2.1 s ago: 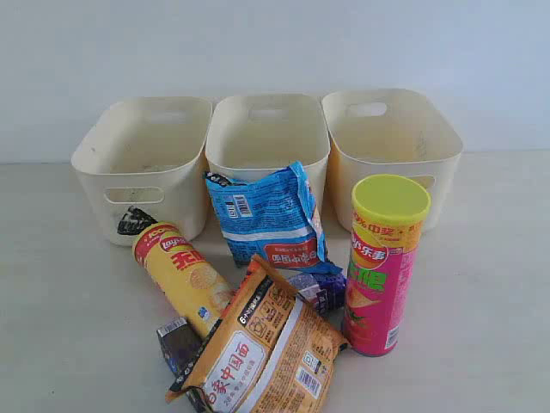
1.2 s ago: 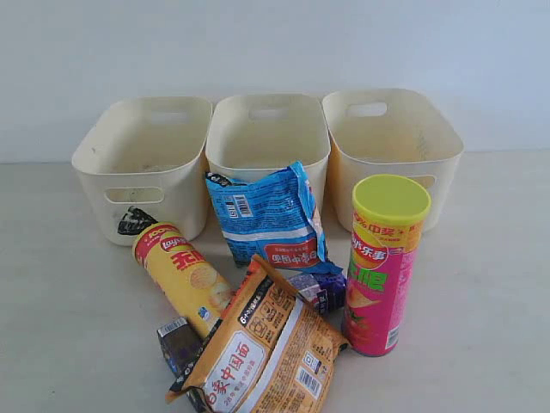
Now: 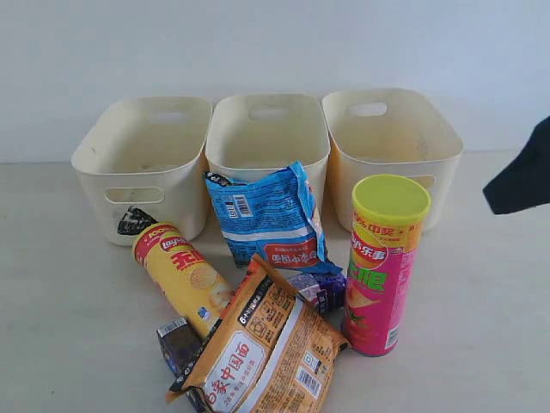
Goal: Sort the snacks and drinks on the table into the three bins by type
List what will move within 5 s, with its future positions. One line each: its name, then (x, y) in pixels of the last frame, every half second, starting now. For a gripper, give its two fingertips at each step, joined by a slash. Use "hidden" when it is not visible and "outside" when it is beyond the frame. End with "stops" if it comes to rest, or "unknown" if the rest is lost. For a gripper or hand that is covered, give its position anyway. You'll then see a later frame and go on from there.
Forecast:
pink chip can with green lid: (381, 265) (381, 265) (381, 265) (379, 246) (346, 160) (239, 67) (148, 85) (154, 143) (162, 160) stops
robot's right gripper: (487, 202)/(541, 190) (374, 211)/(448, 173) (342, 250)/(411, 218) (352, 246)/(400, 223) (354, 105)/(410, 84) (200, 5)/outside (100, 66)/(154, 44) (134, 124)/(179, 104) (114, 72)/(180, 46) (182, 97)/(182, 97) (293, 168)/(293, 168)

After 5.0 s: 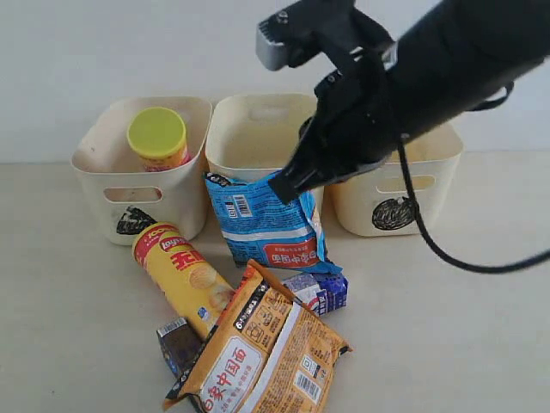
blue noodle packet: (269, 219) (269, 219) (269, 219) (269, 219) (269, 219) (269, 219) (265, 223) (264, 212) (289, 155) (331, 69) (406, 57)
robot's right gripper: (293, 168)/(293, 168) (376, 202)/(376, 202) (324, 259)/(356, 240) (283, 245)/(320, 222) (272, 245)/(306, 221) (270, 250)/(297, 227) (268, 248)/(289, 227) (272, 243)/(286, 230) (273, 196)/(288, 182) (319, 92)/(343, 81) (415, 67)/(445, 65)

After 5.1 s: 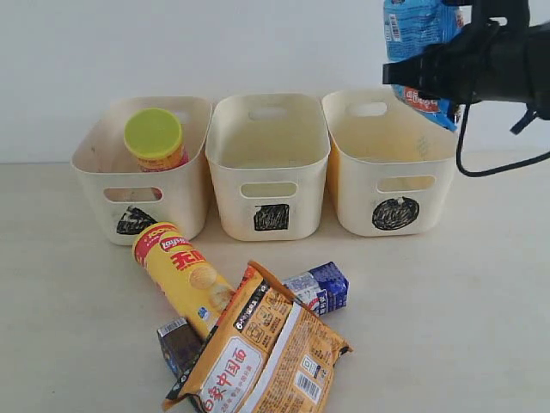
blue noodle packet: (423, 59) (401, 105) (411, 147) (414, 155) (414, 155) (414, 155) hidden hidden (414, 155) stops
robot's right gripper: (412, 74)/(442, 72) (389, 118)/(414, 116) (389, 95)/(428, 90) (456, 55)/(457, 55) (335, 128)/(335, 128) (339, 305)/(339, 305) outside/(253, 354) outside/(258, 344) outside/(268, 348) outside/(272, 340) outside/(266, 350)

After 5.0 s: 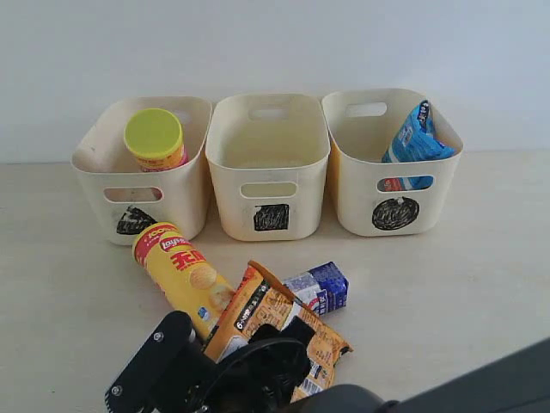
orange noodle packet: (262, 358) (276, 345) (288, 258) (362, 111) (403, 66) (393, 96) (384, 127) (366, 151) (357, 157) stops
robot's right gripper: outside/(266, 350) (258, 385)/(287, 350) (241, 299)/(284, 262) (370, 40)/(420, 19) (391, 52)/(422, 45) (369, 85)/(393, 81) (370, 122)/(393, 119) (366, 95)/(402, 95) (392, 78)/(392, 78) (544, 76)/(544, 76) (504, 151)/(505, 151)

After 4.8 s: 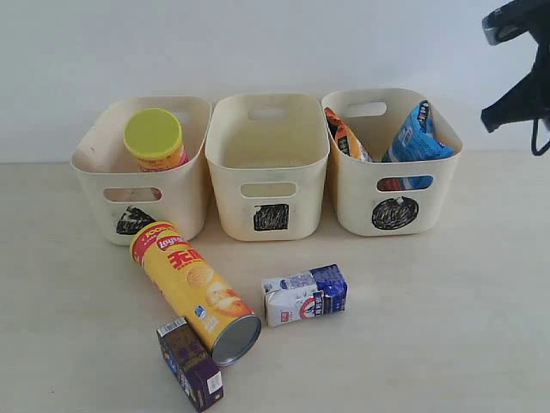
robot's left gripper: outside outside outside outside outside outside outside outside outside outside/(1, 35) outside
robot's right gripper: (546, 127)/(546, 127) (511, 99)/(511, 99) outside outside outside outside outside outside outside outside outside

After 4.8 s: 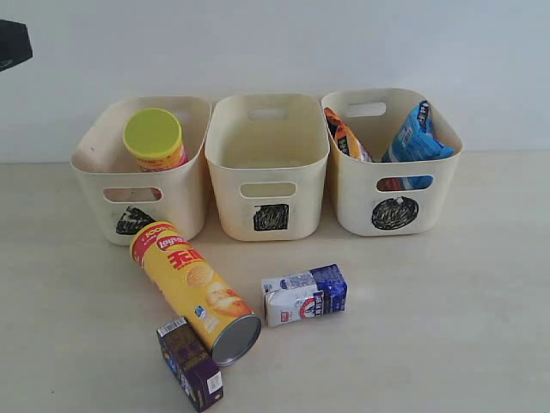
yellow chip can: (195, 292) (195, 292) (195, 292) (195, 292) (194, 292) (193, 292) (195, 290) (199, 278) (220, 247) (133, 108) (35, 10)
robot's left gripper: (25, 36)/(29, 37) outside (119, 236)/(120, 238) (173, 263)/(144, 333) (201, 245)/(151, 298) (213, 269)/(158, 305) (220, 272)/(175, 303) (218, 249)/(169, 281) (234, 248)/(178, 294) (144, 68)/(151, 156) outside

